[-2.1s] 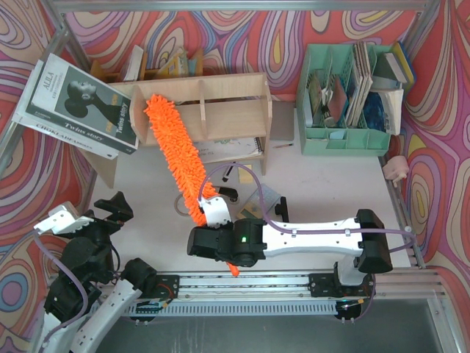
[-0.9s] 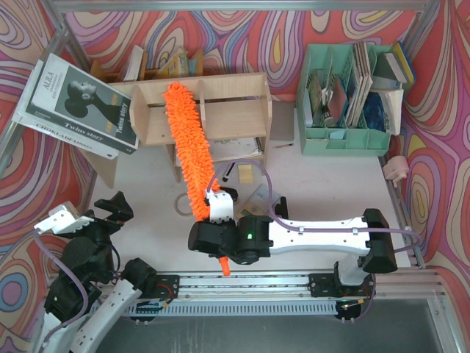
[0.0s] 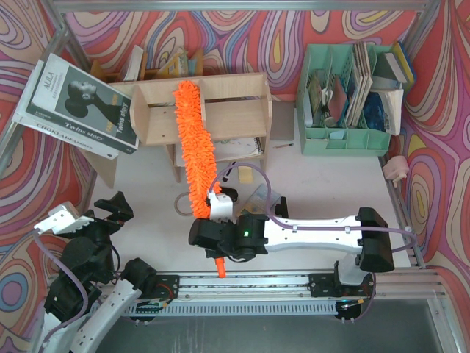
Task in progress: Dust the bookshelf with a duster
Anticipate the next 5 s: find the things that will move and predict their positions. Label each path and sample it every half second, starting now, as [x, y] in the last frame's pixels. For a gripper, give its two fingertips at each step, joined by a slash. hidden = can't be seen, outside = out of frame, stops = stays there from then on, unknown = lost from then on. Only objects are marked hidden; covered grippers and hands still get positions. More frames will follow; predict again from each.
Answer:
orange fluffy duster: [201, 165] [191, 165] [200, 172] [192, 172] [174, 176] [196, 172] [186, 174] [181, 174] [195, 173] [174, 176] [196, 173]
robot's right gripper: [207, 249]/[215, 247] [196, 252]/[204, 250] [205, 254]/[212, 253] [199, 253]/[206, 252] [188, 255]/[195, 253] [197, 251]/[205, 250] [195, 253]/[202, 251] [194, 253]/[201, 251] [203, 253]/[210, 251] [185, 254]/[192, 252] [204, 252]/[211, 250]

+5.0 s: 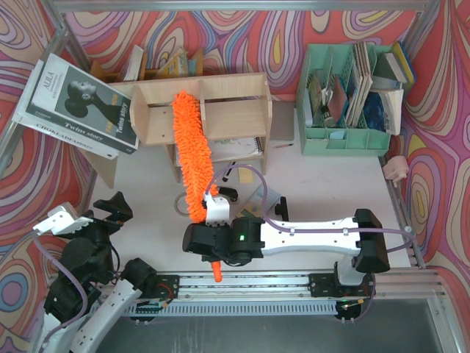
orange fluffy duster: [198, 173] [173, 174] [172, 170] [179, 158] [200, 138] [234, 158] [233, 166] [231, 168] [231, 169] [248, 167] [260, 156]
robot's right gripper: [204, 252]/[211, 250] [186, 253]/[193, 251] [184, 251]/[191, 249] [192, 252]/[199, 250] [207, 232]/[215, 230] [234, 244]/[241, 243] [226, 252]/[234, 251] [253, 245]/[261, 245] [227, 249]/[234, 248] [246, 247]/[253, 247] [253, 235]/[260, 235]

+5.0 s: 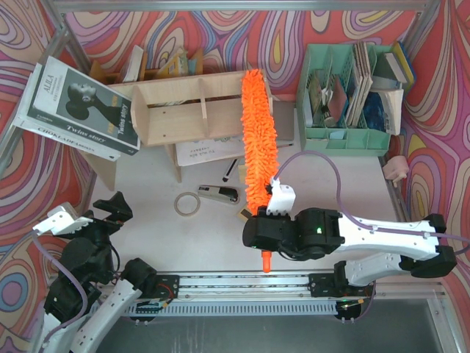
orange fluffy duster: [260, 157] [261, 150] [232, 166] [227, 164] [229, 163] [229, 165] [235, 166] [256, 161] [233, 164] [258, 166] [243, 167]
robot's right gripper: [253, 237]/[261, 237] [250, 238]/[258, 238] [234, 249]/[241, 247] [229, 244]/[236, 243] [237, 251]/[244, 250] [234, 242]/[241, 241] [238, 248]/[245, 247] [253, 238]/[261, 237] [235, 247]/[243, 246] [256, 241]/[263, 241] [233, 240]/[240, 239]

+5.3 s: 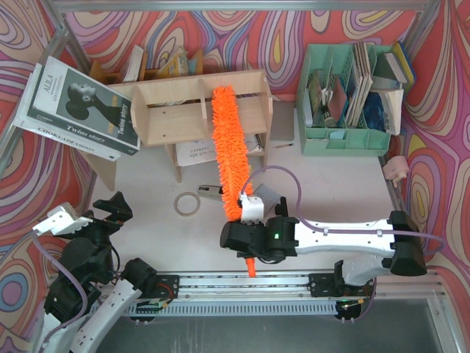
orange fluffy duster: [234, 168] [249, 143] [276, 121] [298, 103] [282, 121] [282, 143] [283, 129] [284, 131] [283, 132] stops
robot's left gripper: [92, 208]/[117, 193] [92, 208]/[117, 193] [101, 203]/[127, 191] [128, 190]/[157, 187] [126, 189]/[155, 185] [125, 189]/[154, 185] stops
robot's right gripper: [239, 248]/[245, 247] [250, 230]/[257, 229] [273, 203]/[281, 203] [292, 187]/[300, 187] [283, 193]/[290, 192] [287, 218]/[293, 217] [282, 194]/[288, 193] [286, 205]/[292, 204] [285, 207]/[291, 206] [281, 203]/[287, 202] [281, 211]/[287, 210]

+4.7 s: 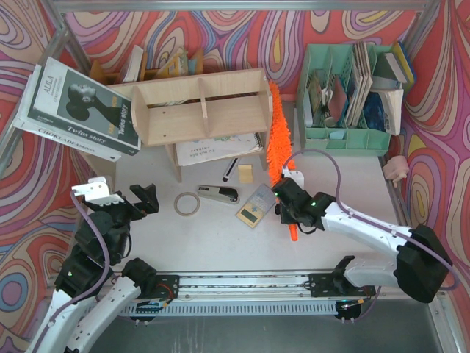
orange fluffy duster: [281, 149] [281, 128] [281, 148] [281, 132] [282, 150] [281, 154] [281, 139] [278, 166] [276, 168] [278, 165] [277, 169]
robot's right gripper: [283, 217]/[289, 216] [279, 195]/[286, 194] [282, 216]/[288, 215] [279, 203]/[286, 202] [282, 209]/[288, 209] [283, 227]/[289, 226] [275, 197]/[281, 196] [277, 227]/[283, 227] [273, 231]/[278, 231] [276, 230]/[282, 230] [277, 237]/[283, 236]

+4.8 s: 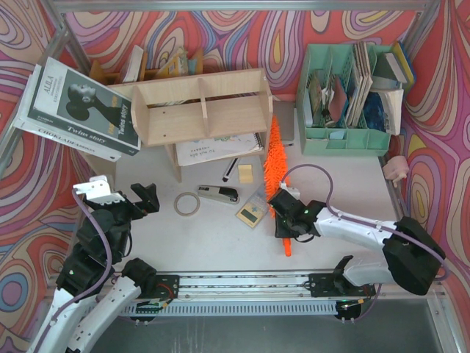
orange fluffy duster: [277, 172] [278, 163] [279, 176] [286, 169] [295, 128] [264, 131] [224, 163] [211, 190] [216, 194] [226, 197] [232, 200]
robot's left gripper: [123, 190]/[152, 184] [123, 190]/[152, 184] [121, 191]/[150, 185] [117, 192]/[145, 185] [116, 194]/[144, 186] stops
robot's right gripper: [276, 236]/[282, 235] [277, 229]/[283, 229] [276, 244]/[282, 243] [281, 234]/[288, 234] [285, 212]/[291, 212] [272, 222]/[277, 220] [264, 243]/[269, 238] [259, 259]/[263, 253] [261, 266]/[266, 261] [270, 271]/[274, 266] [273, 274]/[277, 269]

